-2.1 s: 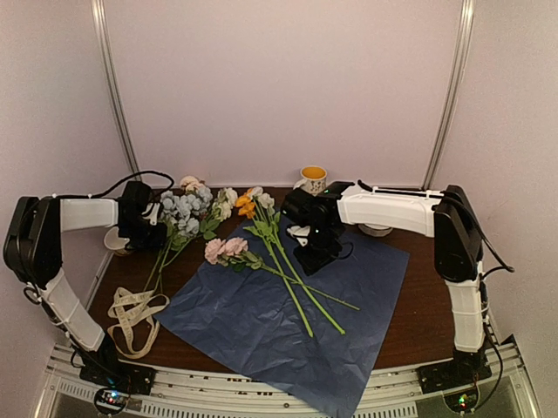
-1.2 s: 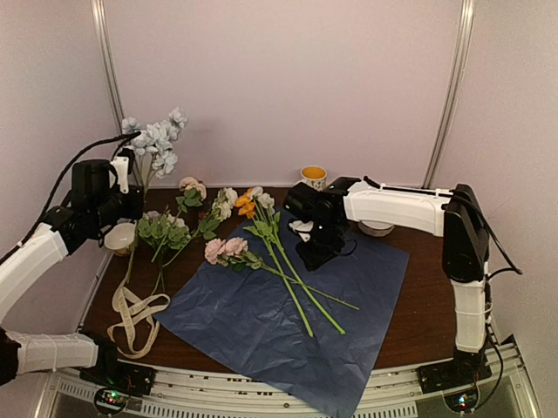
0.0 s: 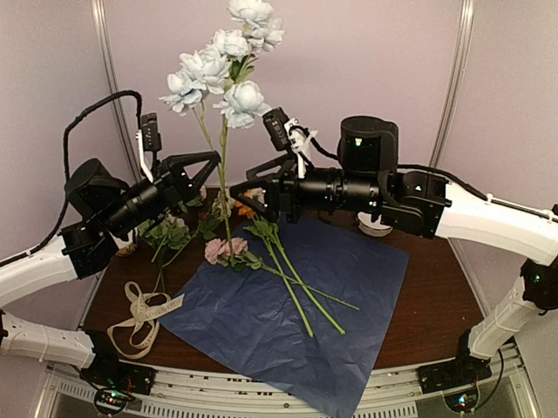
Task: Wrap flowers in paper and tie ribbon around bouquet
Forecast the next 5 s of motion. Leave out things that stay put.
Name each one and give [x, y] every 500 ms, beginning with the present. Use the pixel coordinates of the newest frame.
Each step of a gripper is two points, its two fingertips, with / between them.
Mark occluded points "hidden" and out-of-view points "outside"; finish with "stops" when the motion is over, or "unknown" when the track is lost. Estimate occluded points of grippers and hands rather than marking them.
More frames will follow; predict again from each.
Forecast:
pale blue flower stem: [224, 96] [241, 87] [248, 106] [277, 210] [272, 242] stops
peach flower stem: [184, 209] [184, 209] [184, 209] [184, 209] [184, 209] [173, 154] [179, 103] [272, 86] [307, 111] [302, 173] [285, 232]
robot's left gripper: [217, 154]/[217, 154] [232, 146]/[232, 146] [233, 146]/[242, 151] [158, 197]/[183, 194] [151, 245]/[173, 244] [160, 243]/[161, 243] [155, 189]/[156, 189] [224, 208]/[225, 209] [225, 201]/[246, 219] [179, 201]/[208, 205] [163, 228]/[192, 228]
robot's right gripper: [231, 191]/[247, 175] [233, 181]/[243, 174] [251, 186]/[252, 185] [301, 254]/[302, 253] [297, 264]/[313, 256] [302, 258]/[319, 249] [278, 210]/[295, 203] [235, 130]/[245, 134] [274, 133]/[275, 134] [302, 202]/[303, 202] [294, 257]/[302, 253]

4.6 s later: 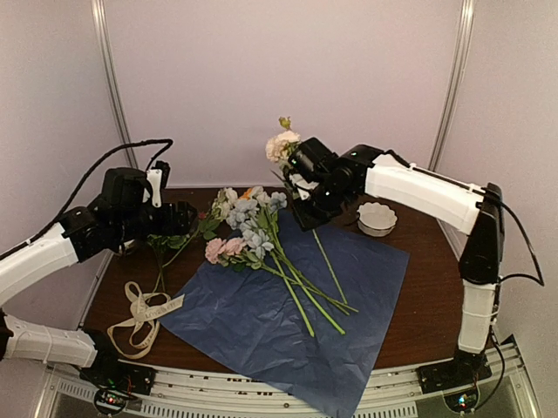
peach flower stem: [301, 190] [279, 248] stops
leafy lilac flower bunch: [163, 237] [163, 237] [163, 237] [160, 208] [156, 178] [179, 155] [222, 137] [277, 146] [292, 210] [295, 233] [300, 238]
robot's left gripper: [167, 210]/[196, 212] [159, 231]/[187, 229] [148, 247]/[162, 244] [161, 257]/[162, 256] [148, 222]/[149, 222] [186, 174]/[186, 174] [222, 168]/[222, 168] [195, 175]/[217, 178] [161, 240]/[187, 236] [162, 253]/[185, 254] [168, 248]/[180, 250]
robot's right gripper: [303, 223]/[304, 223] [292, 258]/[303, 252] [296, 256]/[309, 249] [303, 260]/[316, 253] [304, 257]/[317, 250] [248, 212]/[264, 203] [219, 205]/[224, 202] [287, 210]/[288, 210] [313, 258]/[315, 258] [314, 276]/[323, 270] [321, 271]/[331, 264]

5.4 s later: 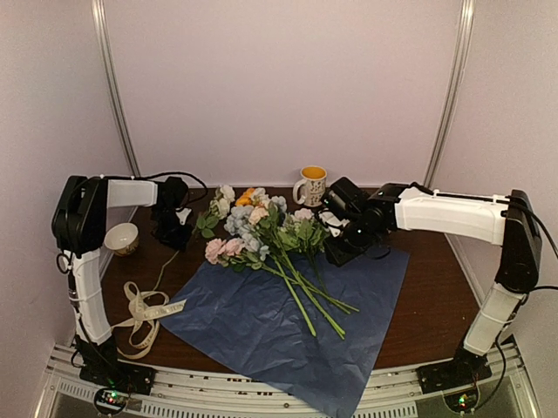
cream flower stem with bud: [205, 224] [176, 194] [197, 141] [217, 88] [232, 135] [250, 231] [254, 252] stops
robot's left gripper: [182, 250]/[185, 251] [166, 224]/[167, 224] [169, 144]/[170, 144] [251, 158]/[251, 158] [233, 157]/[253, 154] [171, 251]/[199, 254] [172, 279]/[197, 288] [174, 286]/[196, 297] [176, 268]/[195, 281] [169, 285]/[191, 295] [175, 321]/[198, 332]
robot's right gripper: [330, 259]/[341, 253] [334, 255]/[346, 248] [295, 229]/[310, 217] [245, 219]/[253, 212] [282, 221]/[283, 221] [307, 282]/[312, 280] [310, 272]/[323, 267] [342, 294]/[358, 286] [381, 279]/[401, 278] [391, 285]/[410, 289] [381, 281]/[395, 287]

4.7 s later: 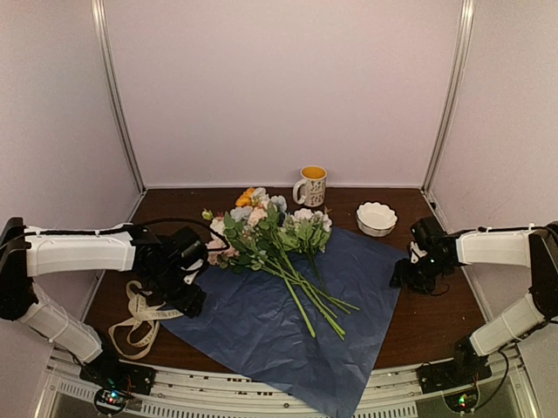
pale blue flower stem: [270, 245] [270, 245] [270, 245] [270, 245] [270, 245] [271, 244] [272, 243] [272, 243] [272, 243] [271, 239] [269, 231]
peach flower stem: [277, 249] [277, 249] [277, 249] [277, 249] [277, 249] [276, 249] [274, 249] [273, 249] [273, 249] [272, 245] [270, 237]
cream flower stem with bud: [254, 252] [254, 252] [254, 252] [254, 252] [254, 252] [252, 250] [250, 249] [250, 248] [249, 247] [249, 243] [247, 236]
pink flower stem: [254, 265] [254, 265] [254, 265] [254, 265] [254, 265] [250, 262] [246, 259] [246, 259] [245, 259] [244, 254] [243, 246]
orange flower stem: [269, 249] [269, 249] [269, 249] [269, 249] [269, 249] [269, 249] [268, 248] [268, 248] [268, 248] [267, 244] [265, 235]
white flower stem: [282, 247] [282, 247] [282, 247] [282, 247] [282, 247] [281, 248] [280, 249] [279, 249] [279, 249] [278, 245] [277, 236]
blue wrapping paper: [293, 307] [293, 307] [293, 307] [293, 307] [293, 307] [287, 307] [280, 307] [277, 307] [275, 307] [272, 302] [269, 292]
robot's left gripper: [177, 299]/[199, 311] [173, 344]/[195, 354] [171, 326]/[195, 325] [161, 331]/[180, 327] [166, 323]/[183, 317] [177, 316]/[177, 316] [167, 284]/[167, 284] [166, 279]/[166, 279] [167, 282]/[167, 282] [167, 281]/[167, 281] [162, 266]/[162, 266]
robot's right gripper: [390, 284]/[408, 289] [379, 281]/[393, 288] [375, 281]/[389, 288] [376, 280]/[390, 285] [378, 277]/[392, 283] [380, 276]/[394, 282] [381, 278]/[396, 283] [390, 272]/[417, 276] [371, 285]/[399, 287] [365, 278]/[365, 278] [357, 251]/[357, 251]

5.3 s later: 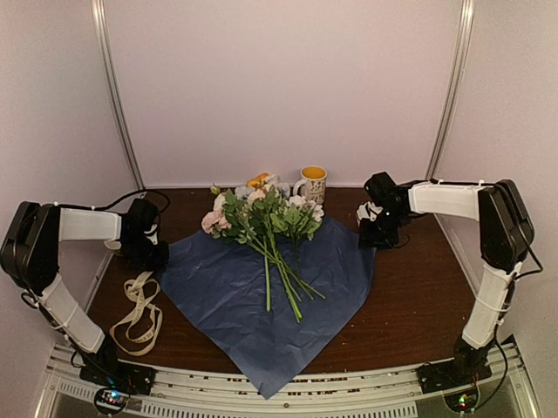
robot's left gripper: [163, 268]/[164, 268] [164, 272]/[165, 272] [165, 272]/[166, 272] [165, 272]/[166, 272] [139, 252]/[167, 246] [174, 229]/[196, 241] [232, 322]/[226, 356] [238, 334]/[224, 362] [249, 329]/[243, 343] [255, 334]/[255, 334] [254, 325]/[254, 326]
robot's right gripper: [360, 246]/[374, 247] [321, 255]/[336, 251] [297, 274]/[310, 268] [284, 277]/[297, 271] [314, 276]/[330, 269] [328, 302]/[345, 295] [319, 318]/[336, 310] [308, 325]/[324, 319] [309, 331]/[324, 324] [308, 311]/[322, 307] [321, 286]/[333, 271]

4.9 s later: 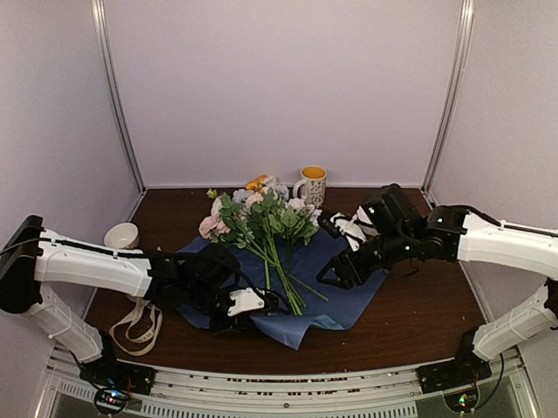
robot's left gripper: [254, 326]/[254, 327] [254, 325]/[254, 325] [252, 322]/[253, 330] [251, 283]/[254, 299] [240, 287]/[248, 296] [236, 280]/[245, 293] [240, 274]/[248, 291] [241, 298]/[248, 313] [244, 318]/[244, 318] [242, 318]/[244, 323] [241, 337]/[241, 338]
robot's right gripper: [318, 280]/[330, 268] [326, 327]/[330, 299] [312, 320]/[312, 320] [311, 320]/[311, 320] [313, 324]/[313, 324] [303, 306]/[303, 306] [299, 294]/[299, 294] [298, 293]/[299, 293] [310, 313]/[314, 308] [329, 323]/[329, 323] [334, 323]/[334, 323]

